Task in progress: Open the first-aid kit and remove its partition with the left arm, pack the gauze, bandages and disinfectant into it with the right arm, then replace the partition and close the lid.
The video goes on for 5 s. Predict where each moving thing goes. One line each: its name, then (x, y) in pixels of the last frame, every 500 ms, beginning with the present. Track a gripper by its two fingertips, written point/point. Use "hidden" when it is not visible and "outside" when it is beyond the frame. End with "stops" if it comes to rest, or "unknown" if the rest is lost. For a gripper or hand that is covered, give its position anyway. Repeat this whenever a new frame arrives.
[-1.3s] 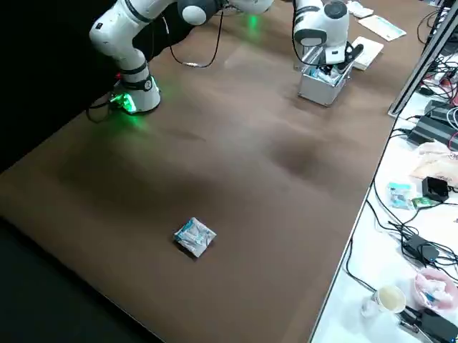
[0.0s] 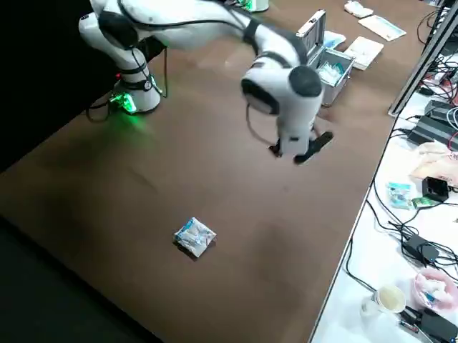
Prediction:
blue and white gauze packet: (195, 237) (195, 237) (195, 237) (194, 237) (193, 238) (192, 239) (192, 239) (191, 240) (190, 242) stops
left gripper: (272, 152)/(282, 156) (243, 180)/(252, 184) (214, 208)/(223, 212) (190, 230)/(199, 234) (191, 231)/(197, 235) (191, 232)/(196, 235) (190, 233)/(194, 236) (189, 234)/(193, 237) (188, 235)/(191, 238) stops

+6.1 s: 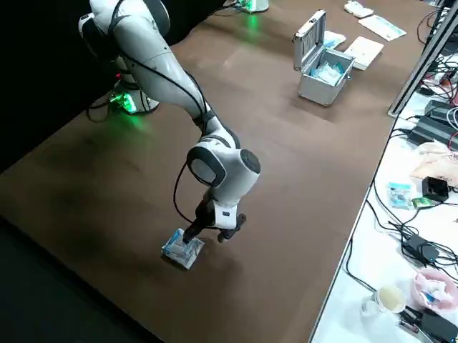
blue and white gauze packet: (182, 249) (200, 233) (217, 217) (241, 190) (278, 141) (315, 91) (332, 68) (330, 69) (328, 70) stops
left gripper: (184, 241)/(187, 243) (201, 225)/(204, 227) (219, 209)/(222, 211) (242, 182)/(245, 184) (278, 131)/(282, 133) (314, 80)/(318, 82) (330, 56)/(334, 58) (328, 57)/(331, 59) (325, 58)/(329, 60) (320, 60)/(327, 63) (328, 56)/(336, 59)
right gripper: outside outside outside outside outside (369, 19)/(372, 21) (366, 25)/(370, 26) (363, 36)/(366, 37) (359, 46)/(363, 47) (357, 50)/(360, 52) (357, 51)/(360, 52)

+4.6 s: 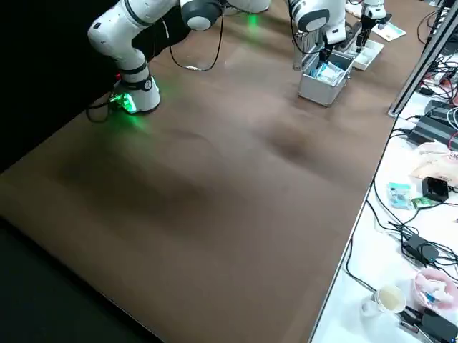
white partition tray: (363, 53) (363, 53) (366, 47) (370, 40) (369, 25) (355, 26) (348, 31) (344, 37) (341, 42) (342, 46) (338, 52)
left gripper: (319, 61)/(327, 64) (330, 55)/(338, 58) (321, 68)/(329, 72) (310, 83)/(319, 87) (300, 93)/(309, 97) (291, 91)/(298, 96) (281, 82)/(287, 88) (270, 71)/(277, 77) (259, 61)/(267, 66) (255, 57)/(263, 63) (256, 50)/(263, 56)
right gripper: (356, 51)/(360, 53) (358, 51)/(361, 52) (364, 42)/(367, 43) (371, 33)/(373, 34) (368, 22)/(370, 22) (352, 23)/(354, 24) (344, 28)/(346, 29) (341, 34)/(343, 34) (337, 39)/(339, 40) (339, 43)/(342, 44) (336, 49)/(338, 49)

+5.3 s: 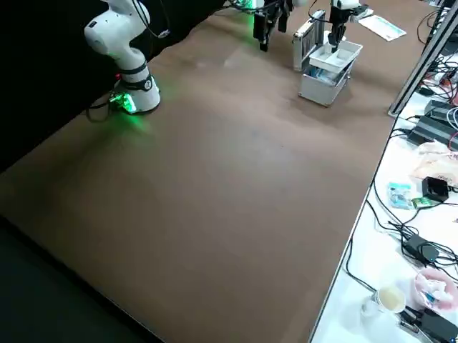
white partition tray: (336, 56) (335, 57) (334, 59) (332, 60) (330, 62) (330, 62) (330, 63) stops
right gripper: (333, 52)/(335, 53) (332, 54)/(334, 54) (331, 55)/(333, 56) (329, 56)/(331, 57) (327, 57)/(329, 57) (327, 58)/(329, 58) (327, 59)/(329, 59) (328, 59)/(330, 60) stops

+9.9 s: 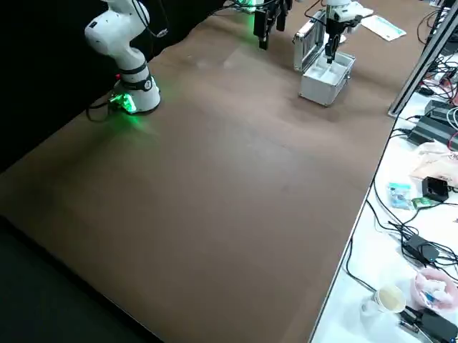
silver first-aid kit with hinged lid: (322, 63) (322, 63) (322, 63) (322, 63) (322, 63) (322, 63) (322, 63) (324, 64) (325, 66) (327, 67) (328, 72)
right gripper: (327, 62)/(331, 64) (332, 46)/(336, 48) (338, 30)/(341, 31) (316, 19)/(320, 20) (295, 7)/(298, 9) (296, 15)/(299, 16) (297, 23)/(300, 24) (304, 27)/(307, 28) (313, 31)/(316, 31) (321, 34)/(324, 35) (329, 32)/(332, 33)

